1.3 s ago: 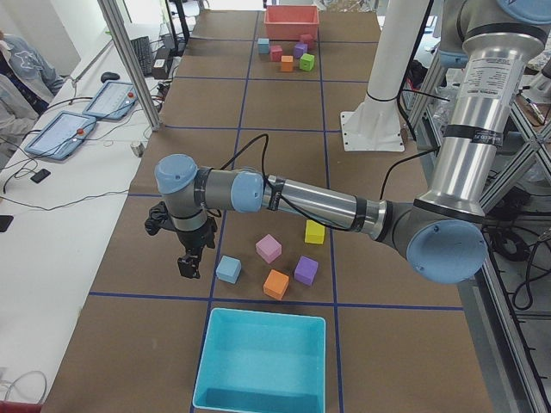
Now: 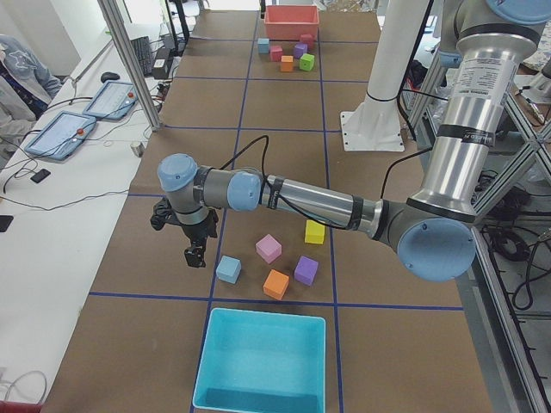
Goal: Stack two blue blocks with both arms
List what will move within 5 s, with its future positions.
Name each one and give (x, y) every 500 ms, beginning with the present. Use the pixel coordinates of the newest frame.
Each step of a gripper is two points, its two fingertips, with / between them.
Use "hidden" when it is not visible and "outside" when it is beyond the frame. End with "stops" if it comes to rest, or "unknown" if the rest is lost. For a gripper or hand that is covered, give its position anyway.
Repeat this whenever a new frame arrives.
robot's left gripper: (202, 265)/(214, 239) (203, 273)/(213, 247) (204, 277)/(214, 252) (204, 277)/(214, 252) (204, 277)/(214, 251) (204, 277)/(214, 251) (204, 276)/(214, 251) (204, 277)/(214, 251) (204, 277)/(214, 251) (204, 278)/(214, 252) (208, 282)/(218, 256)
robot's right gripper: (263, 18)/(261, 10) (264, 28)/(262, 21) (258, 35)/(257, 28) (254, 40)/(255, 33) (256, 42)/(257, 33) (258, 44)/(258, 35) (260, 45)/(260, 36) (262, 46)/(262, 38) (263, 48)/(263, 42) stops

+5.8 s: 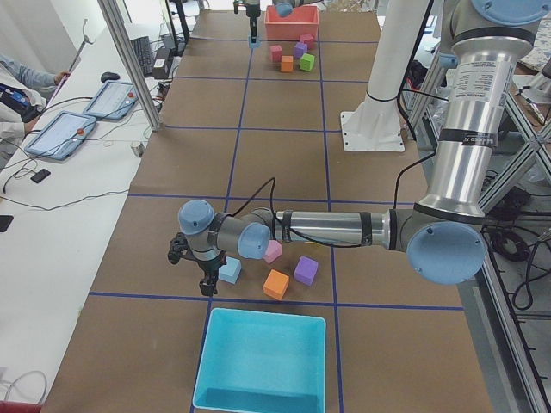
light blue block: (228, 269) (228, 269) (228, 269) (228, 269) (228, 269) (228, 269) (229, 270) (229, 270) (228, 271) (227, 270) (224, 255)
light blue block: (253, 40) (258, 50) (262, 59) (267, 69) (272, 80) (277, 90) (281, 99) (284, 107) (285, 114) (286, 118) (285, 121)
robot's left gripper: (214, 292)/(223, 266) (220, 299)/(227, 272) (225, 292)/(231, 266) (220, 280)/(227, 256) (218, 274)/(225, 250) (216, 274)/(224, 250) (219, 278)/(227, 254) (222, 283)/(229, 260) (226, 283)/(232, 262) (226, 281)/(232, 263) (223, 271)/(228, 256)
robot's right gripper: (254, 42)/(253, 38) (256, 43)/(255, 39) (261, 58)/(260, 53) (266, 72)/(266, 66) (271, 82)/(272, 76) (275, 94)/(276, 88) (279, 105)/(281, 98) (282, 110)/(285, 103) (284, 118)/(286, 111) (284, 121)/(286, 114) (285, 124)/(287, 116)

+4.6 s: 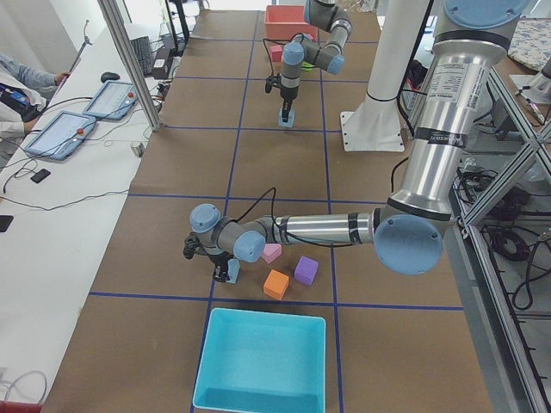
light blue block: (227, 270) (224, 252) (220, 234) (220, 221) (220, 207) (235, 170) (250, 143) (261, 133) (273, 122) (281, 116) (283, 116)
robot's left gripper: (227, 280)/(231, 264) (222, 268)/(227, 254) (221, 243)/(224, 229) (221, 232)/(224, 218) (221, 217)/(222, 202) (233, 178)/(233, 165) (252, 146)/(251, 135) (265, 132)/(264, 122) (276, 123)/(275, 115) (282, 124)/(283, 115) (286, 123)/(287, 115)
robot's right gripper: (284, 122)/(286, 115) (285, 124)/(287, 117) (283, 127)/(284, 120) (282, 129)/(283, 121) (277, 121)/(280, 110) (270, 101)/(272, 90) (261, 84)/(262, 74) (258, 79)/(259, 69) stops

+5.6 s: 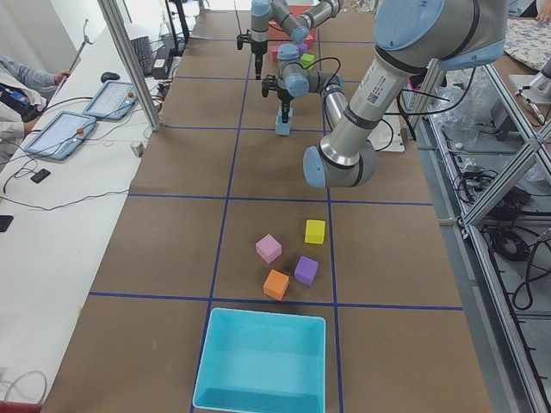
robot's left gripper: (284, 124)/(285, 115) (284, 122)/(285, 113) (282, 122)/(283, 113) (282, 121)/(282, 112) (281, 120)/(282, 112) (280, 121)/(281, 107) (270, 119)/(272, 104) (246, 131)/(250, 116) (218, 155)/(225, 136) (205, 198)/(215, 174) (215, 249)/(226, 220)
robot's right gripper: (258, 79)/(259, 69) (258, 79)/(259, 69) (259, 80)/(259, 70) (259, 80)/(259, 70) (259, 80)/(259, 70) (259, 80)/(259, 70) (259, 79)/(259, 69) (255, 66)/(253, 56) (249, 39)/(249, 30) (252, 16)/(254, 9) (265, 9)/(266, 2)

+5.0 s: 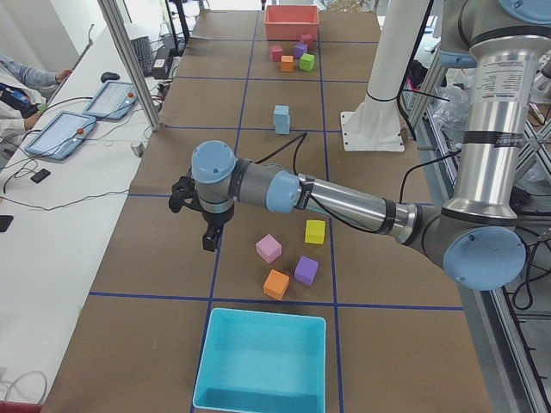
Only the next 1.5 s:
robot's left gripper: (214, 247)/(225, 218) (227, 262)/(237, 232) (236, 270)/(245, 239) (243, 275)/(251, 243)

